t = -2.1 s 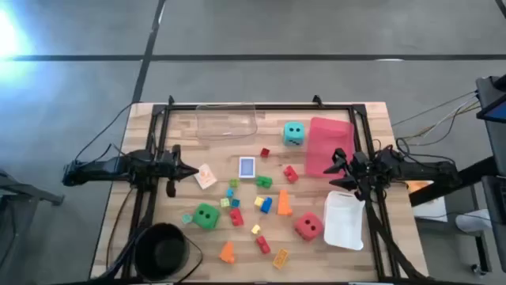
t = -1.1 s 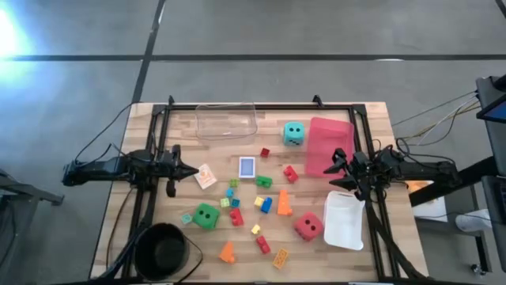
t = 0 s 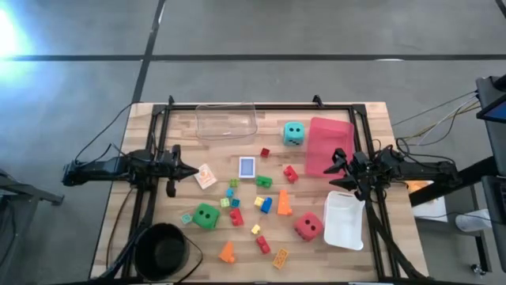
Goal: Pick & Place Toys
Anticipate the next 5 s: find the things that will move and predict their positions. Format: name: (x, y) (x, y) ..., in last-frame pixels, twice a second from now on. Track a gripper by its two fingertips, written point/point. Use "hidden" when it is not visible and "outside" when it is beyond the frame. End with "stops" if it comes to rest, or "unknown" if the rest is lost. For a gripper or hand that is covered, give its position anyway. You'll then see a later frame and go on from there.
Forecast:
robot's left gripper: (199, 172)/(199, 172) (199, 172)/(199, 172) (199, 167)/(199, 167) (195, 151)/(195, 151) (200, 147)/(200, 147) stops
robot's right gripper: (329, 183)/(323, 174) (333, 172)/(329, 162) (325, 155)/(324, 146) (314, 136)/(316, 127) (304, 124)/(308, 121) (291, 117)/(296, 114) (286, 121)/(293, 117) (284, 124)/(291, 119) (285, 127)/(291, 121) stops

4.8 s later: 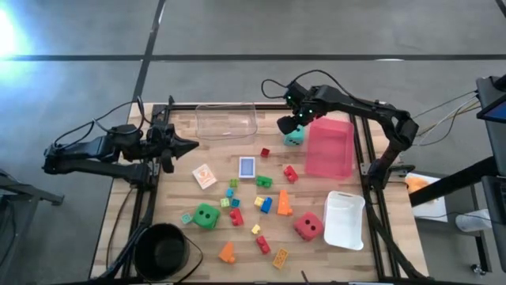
robot's right gripper: (288, 128)/(295, 125) (285, 125)/(293, 121) (289, 129)/(300, 124) (287, 125)/(305, 123) (286, 125)/(305, 123) (287, 123)/(305, 123) (286, 126)/(304, 127) (285, 126)/(303, 127) (283, 130)/(302, 129) (282, 133)/(300, 131) (284, 134)/(298, 132)

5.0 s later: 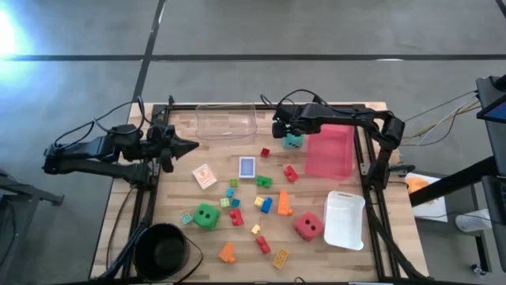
teal die: (293, 137) (293, 129) (316, 127) (328, 130) (329, 136) stops
robot's right gripper: (284, 134)/(298, 132) (286, 123)/(300, 122) (310, 119)/(325, 119) (323, 125)/(339, 125) (321, 130)/(336, 131) (322, 127)/(336, 128) (325, 131)/(339, 133) stops

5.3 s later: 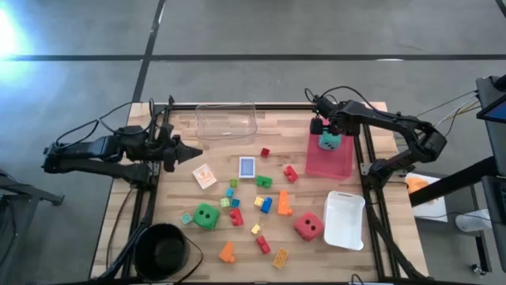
robot's right gripper: (321, 132)/(339, 133) (319, 132)/(337, 134) (319, 132)/(337, 134) (318, 131)/(336, 133) (317, 131)/(335, 133) (317, 131)/(335, 133) (318, 129)/(336, 134) (315, 128)/(334, 132) (314, 132)/(333, 133) (300, 149)/(315, 142) (289, 161)/(302, 151)

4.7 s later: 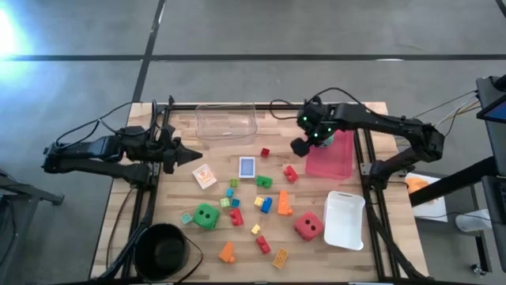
red toy brick: (291, 174) (291, 174) (291, 174) (291, 174) (291, 174) (291, 174) (291, 174) (293, 173) (298, 175) (303, 177) (317, 188)
robot's right gripper: (293, 154)/(306, 145) (287, 165)/(300, 155) (282, 175)/(295, 163) (285, 178)/(297, 165) (288, 182)/(298, 167) (288, 184)/(295, 168) (285, 182)/(291, 169) (288, 175)/(288, 174) (286, 175)/(286, 175) (295, 177)/(296, 177) (320, 187)/(320, 187)

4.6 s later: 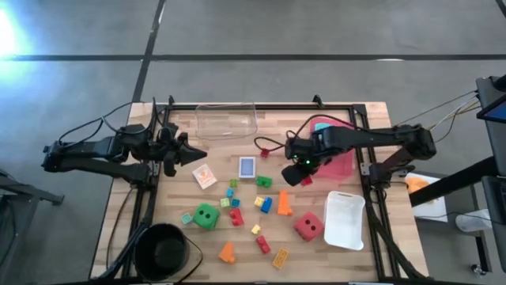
red toy brick: (304, 177) (320, 191) (337, 204) (348, 216) (343, 220) (340, 221) stops
robot's right gripper: (299, 178)/(299, 178) (326, 190)/(326, 189) (343, 201)/(344, 201) (339, 219)/(340, 219) (337, 222)/(338, 222) (335, 220)/(336, 219) (335, 219)/(336, 219) (334, 222)/(336, 220) (330, 224)/(339, 220) stops

